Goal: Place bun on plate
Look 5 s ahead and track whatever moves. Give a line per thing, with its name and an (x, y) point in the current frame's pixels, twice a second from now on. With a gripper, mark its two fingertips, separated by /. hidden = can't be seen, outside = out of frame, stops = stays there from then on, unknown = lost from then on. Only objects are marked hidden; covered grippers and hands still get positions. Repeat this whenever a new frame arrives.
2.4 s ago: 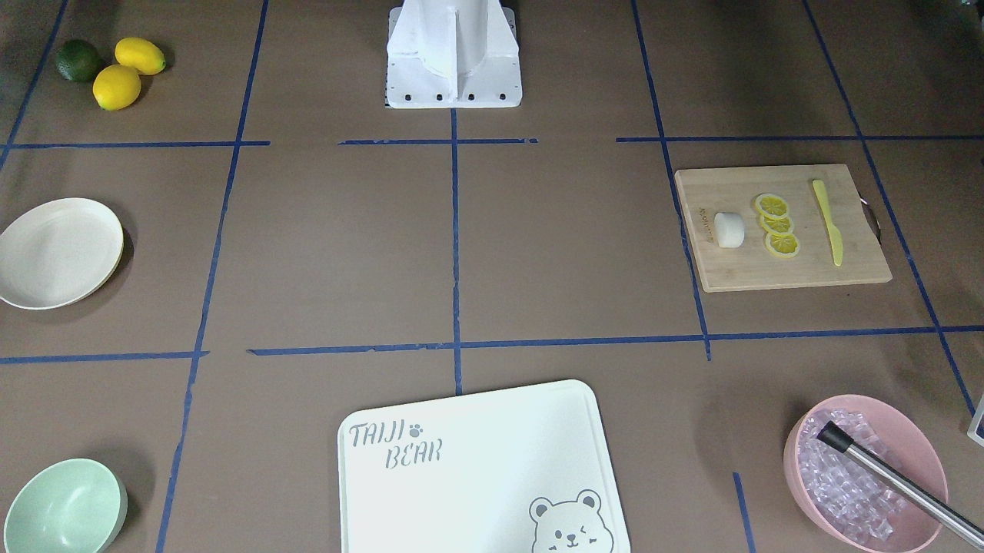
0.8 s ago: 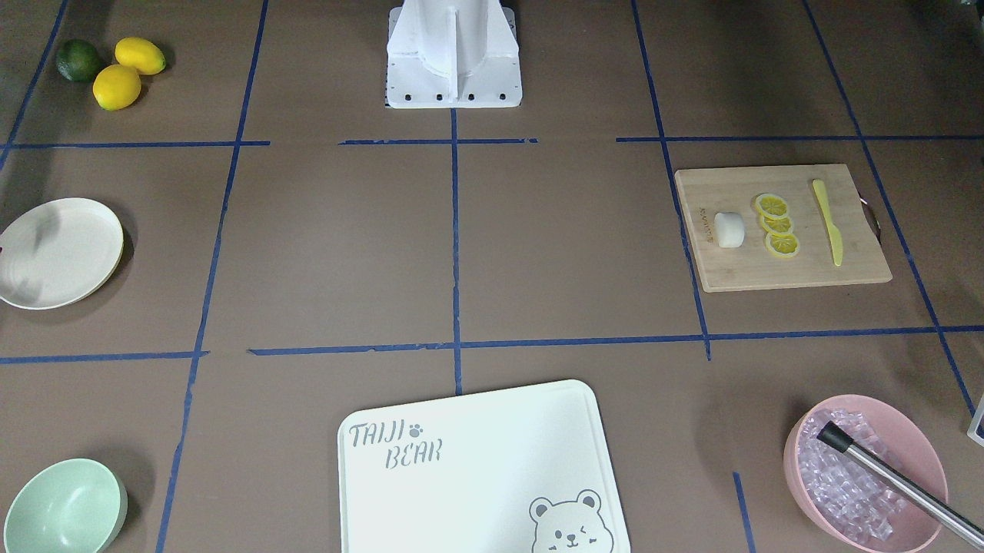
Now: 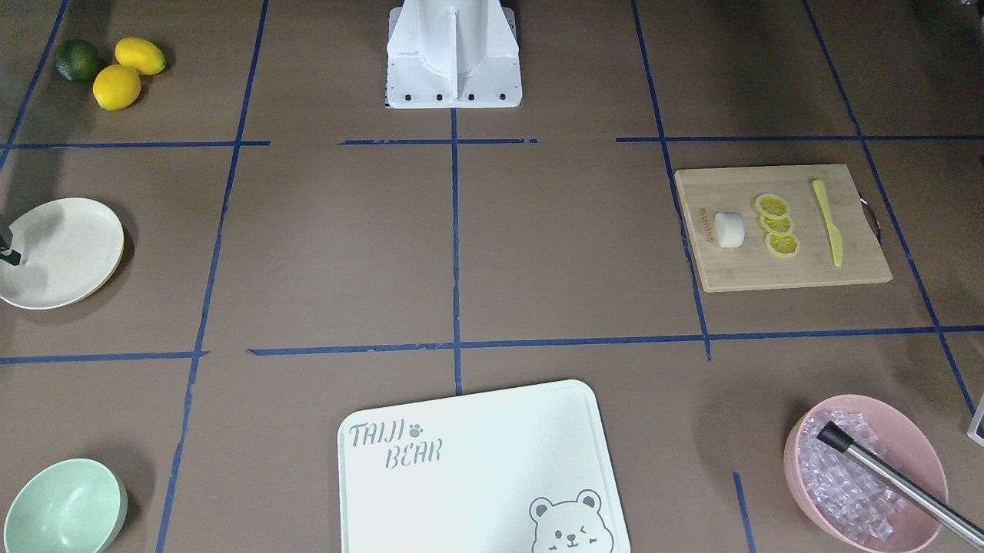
white round plate: (58, 253) (111, 278) (200, 298) (363, 309) (432, 274) (464, 252) stops
robot's right gripper: (18, 260)/outside (18, 275)/(14, 276) (133, 308)/(130, 308) (302, 309)/(300, 309) (395, 262)/(392, 262) (412, 242)/(409, 242) (420, 237)/(394, 237) (387, 238)/(332, 237) (265, 278)/(197, 283) (55, 287)/outside outside

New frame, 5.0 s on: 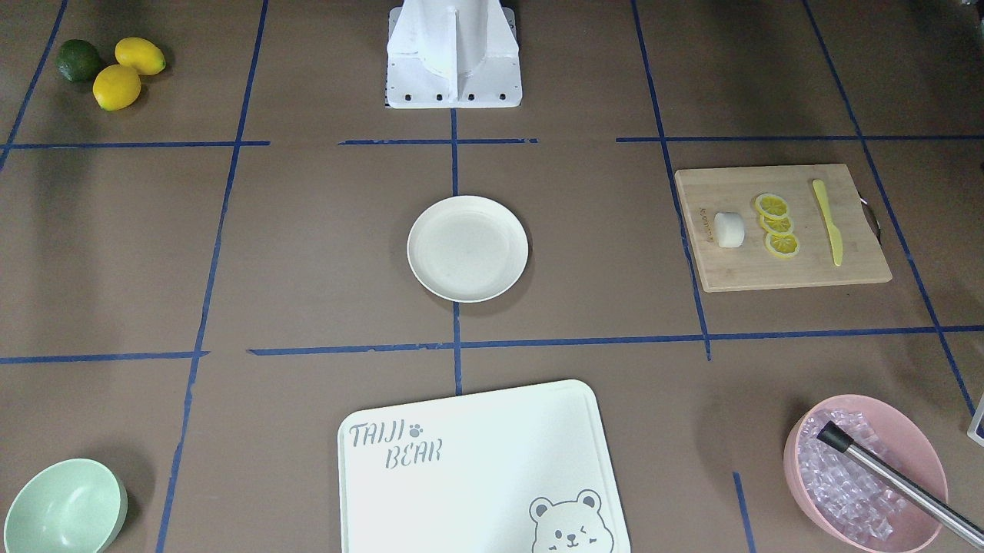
small white bun: (729, 230) (729, 230) (729, 230) (729, 230) (726, 231) (724, 232) (706, 230) (653, 230) (528, 233) (495, 239) (475, 246)
robot's left gripper: outside outside (942, 242)/(883, 225) (830, 241)/(779, 237) (758, 233)/(710, 233) (735, 230)/(700, 230) (719, 229)/(702, 228) (668, 229)/(650, 230) (539, 225)/(521, 230) (466, 249)/(448, 254) (466, 244)/(437, 252)

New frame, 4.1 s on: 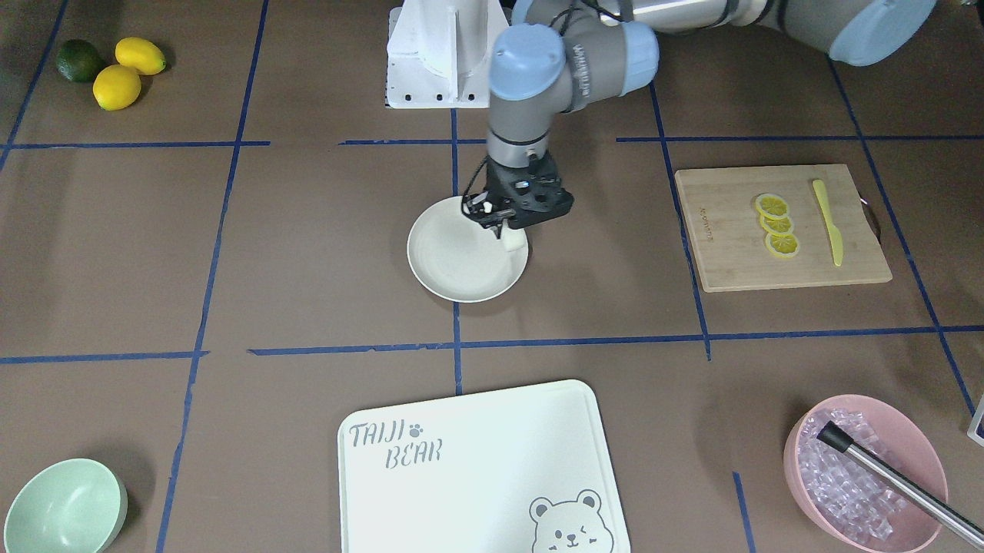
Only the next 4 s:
small white bun: (512, 233) (492, 240) (473, 247) (457, 252) stops
robot's left gripper: (520, 229)/(502, 234) (465, 249)/(447, 255) (469, 243)/(434, 252) (520, 235)/(468, 243) (688, 223)/(632, 214) (930, 215)/(872, 198) outside/(964, 169) outside outside

